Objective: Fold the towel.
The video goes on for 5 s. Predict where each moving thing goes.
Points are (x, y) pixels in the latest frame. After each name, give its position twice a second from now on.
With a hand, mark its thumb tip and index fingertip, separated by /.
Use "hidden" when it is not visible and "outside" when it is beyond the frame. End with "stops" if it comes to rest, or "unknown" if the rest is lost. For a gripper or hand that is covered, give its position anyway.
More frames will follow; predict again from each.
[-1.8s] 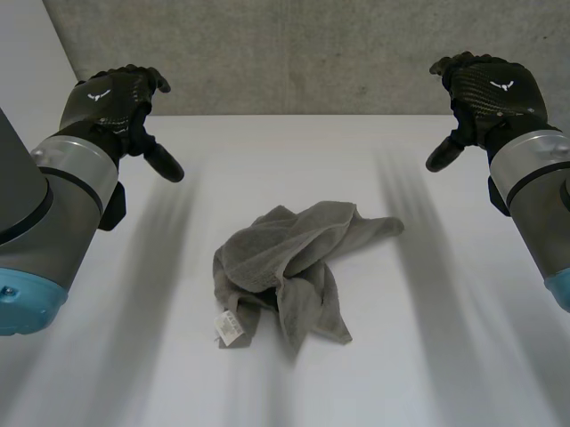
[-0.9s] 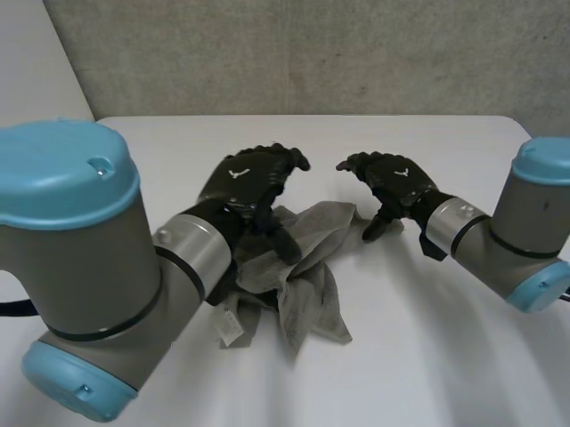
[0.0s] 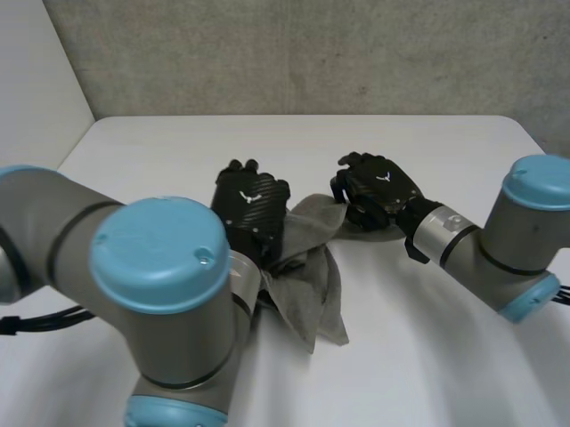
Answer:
gray towel: (294, 261) (293, 267) (297, 264) (304, 234) (302, 172) (303, 203) (298, 216) (304, 212) (305, 213) (305, 214) (311, 206)
left robot hand: (270, 260)/(281, 231) (245, 264)/(257, 230) (220, 262)/(234, 226) (200, 225)/(215, 190) (196, 130)/(209, 98) (208, 223)/(223, 199) (195, 252)/(213, 226) (194, 262)/(211, 233) (206, 271)/(220, 242) (211, 272)/(222, 244) (173, 235)/(182, 210)
right robot hand: (350, 216)/(338, 199) (346, 232)/(331, 208) (356, 224)/(341, 200) (385, 165)/(372, 148) (399, 94)/(388, 71) (390, 216)/(374, 195) (395, 257)/(377, 230) (424, 243)/(412, 219) (442, 231)/(433, 210) (456, 221)/(448, 201) (467, 205)/(460, 188)

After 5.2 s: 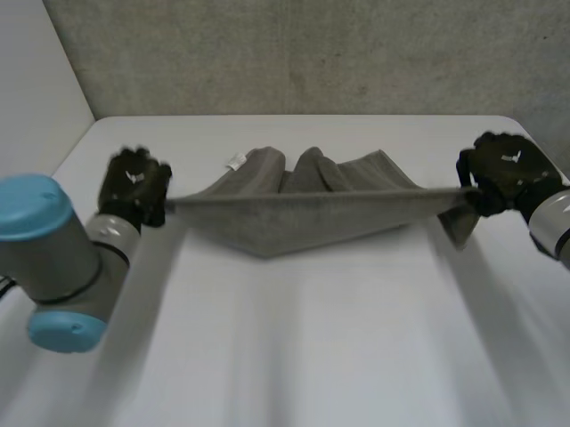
gray towel: (313, 203) (304, 181) (326, 263) (317, 252) (308, 241) (305, 246) (305, 246) (322, 246) (375, 249) (330, 257) (330, 258)
left robot hand: (158, 221)/(166, 196) (105, 130)/(118, 93) (152, 249)/(170, 219) (160, 234)/(174, 207) (167, 219)/(178, 196) (170, 223)/(183, 160) (173, 238)/(188, 165) (184, 249)/(199, 171) (182, 245)/(196, 166) (191, 237)/(204, 156) (247, 216)/(258, 131)
right robot hand: (471, 199)/(464, 182) (515, 139)/(485, 107) (481, 242)/(452, 216) (456, 224)/(431, 197) (431, 206)/(409, 179) (433, 203)/(400, 146) (463, 245)/(427, 187) (491, 243)/(472, 212) (498, 190)/(479, 154) (273, 279)/(256, 239) (386, 249)/(352, 170)

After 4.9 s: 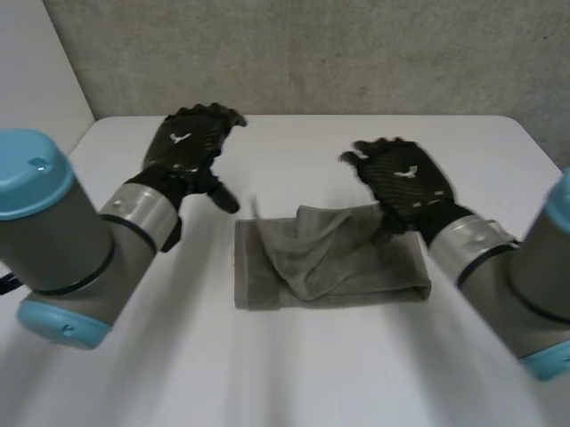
left robot hand: (234, 209)/(244, 123) (299, 242)/(314, 166) (288, 243)/(298, 206) (256, 249)/(263, 211) (275, 246)/(280, 212) (284, 240)/(290, 226) (266, 243)/(273, 231) (233, 260)/(240, 246) (258, 253)/(262, 208) (265, 247)/(269, 187) (246, 245)/(252, 192)
right robot hand: (379, 240)/(343, 157) (415, 283)/(386, 221) (424, 295)/(393, 245) (425, 295)/(393, 249) stops

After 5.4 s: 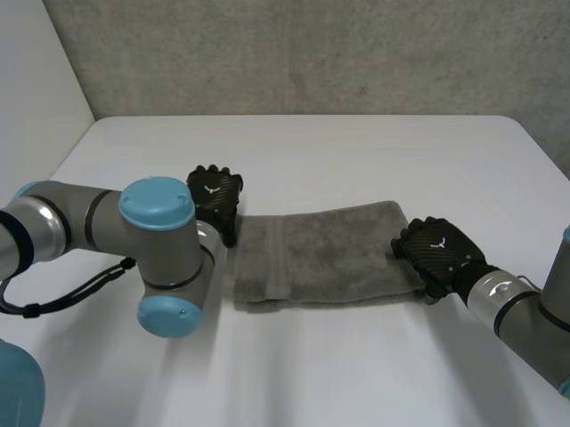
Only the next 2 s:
gray towel: (328, 256) (333, 258) (309, 254) (296, 260) (295, 262)
left robot hand: (230, 244)/(239, 196) (220, 245)/(223, 182) (175, 222)/(168, 152) (167, 203)/(154, 130) (252, 230)/(248, 162)
right robot hand: (428, 299)/(395, 252) (432, 285)/(405, 246) (322, 261)/(305, 230) (268, 283)/(230, 235) (358, 262)/(335, 193)

